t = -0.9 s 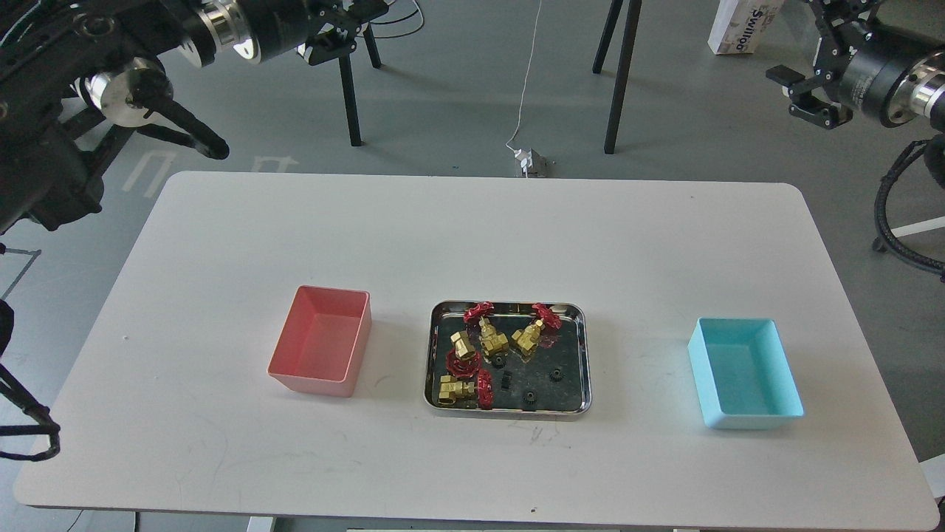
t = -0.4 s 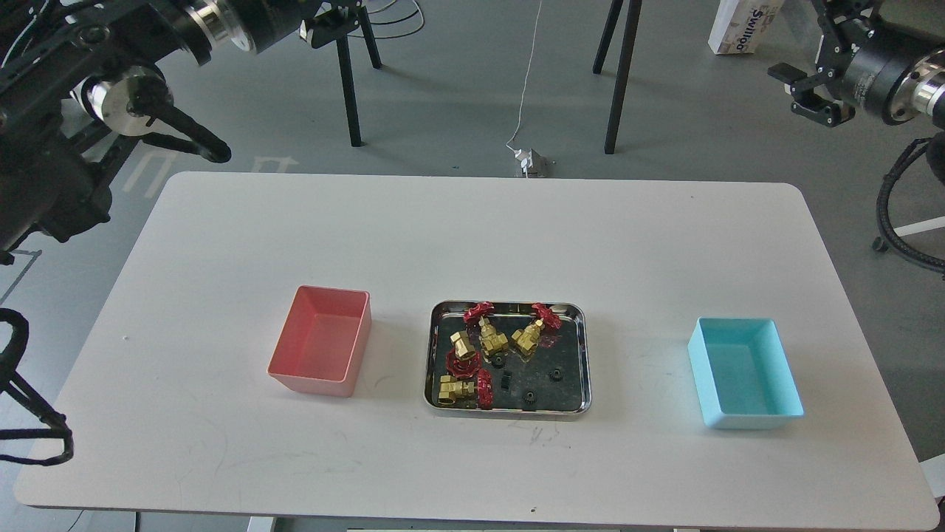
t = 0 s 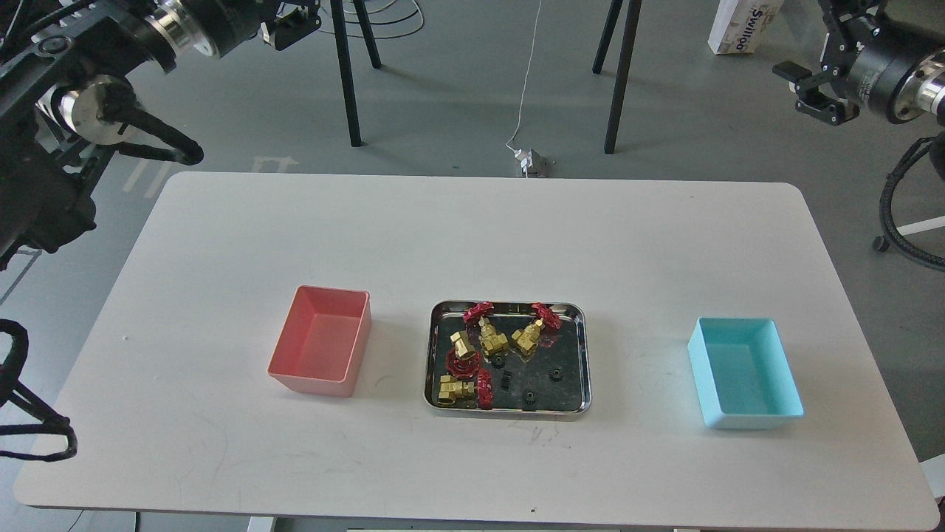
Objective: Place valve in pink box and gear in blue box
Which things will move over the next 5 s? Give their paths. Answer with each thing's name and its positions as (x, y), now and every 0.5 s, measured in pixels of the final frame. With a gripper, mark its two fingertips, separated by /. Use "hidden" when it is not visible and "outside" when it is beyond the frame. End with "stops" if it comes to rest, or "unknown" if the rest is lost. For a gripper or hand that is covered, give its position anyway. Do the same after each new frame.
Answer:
brass valve with red handwheel: (464, 355) (464, 355) (464, 355) (464, 355) (464, 355) (464, 355) (464, 355) (443, 309) (415, 257) (343, 299) (333, 321)
robot's left gripper: outside outside/(360, 10) (464, 102)/(423, 98) (486, 290)/(461, 235) (476, 352)/(449, 301) (483, 357)/(453, 313) (481, 356)/(466, 332) (470, 343)/(467, 339) (422, 249)/(417, 245) (329, 298)/(324, 294) (338, 315)/(307, 294)
robot's right gripper: outside/(778, 60) outside/(778, 51) outside/(789, 8) outside outside outside outside outside/(822, 1) outside outside outside

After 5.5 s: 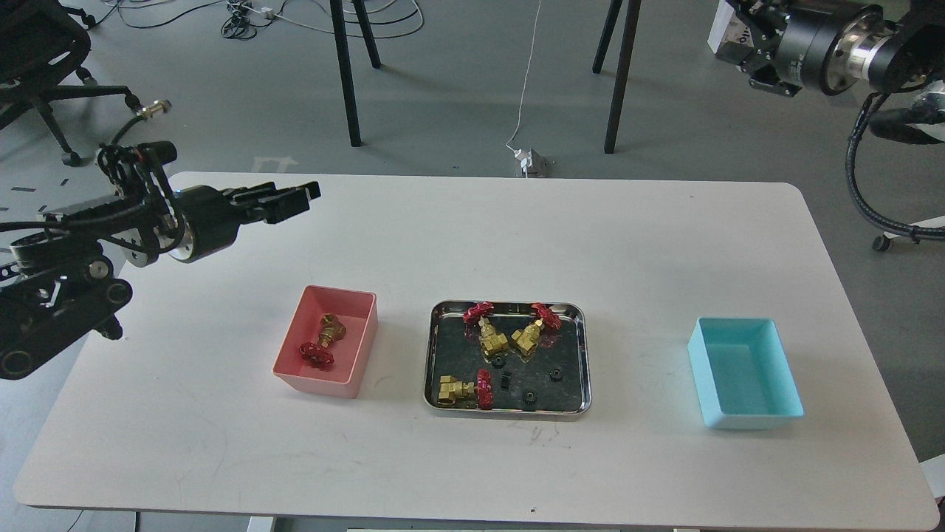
small black gear: (555, 374) (555, 374) (555, 374) (555, 374) (555, 374) (555, 374) (543, 381) (535, 364) (691, 347) (726, 365) (715, 377)
robot's left gripper: (302, 181)/(262, 185) outside outside outside outside outside outside outside outside outside outside
robot's right gripper: outside/(705, 55) (550, 216)/(600, 198) (557, 378)/(592, 336) (536, 392)/(567, 349) (536, 394)/(561, 358) (544, 387)/(563, 360) (537, 381)/(540, 375) (533, 352)/(533, 351) (691, 307)/(693, 305) (728, 360)/(770, 334) (709, 148)/(761, 158)

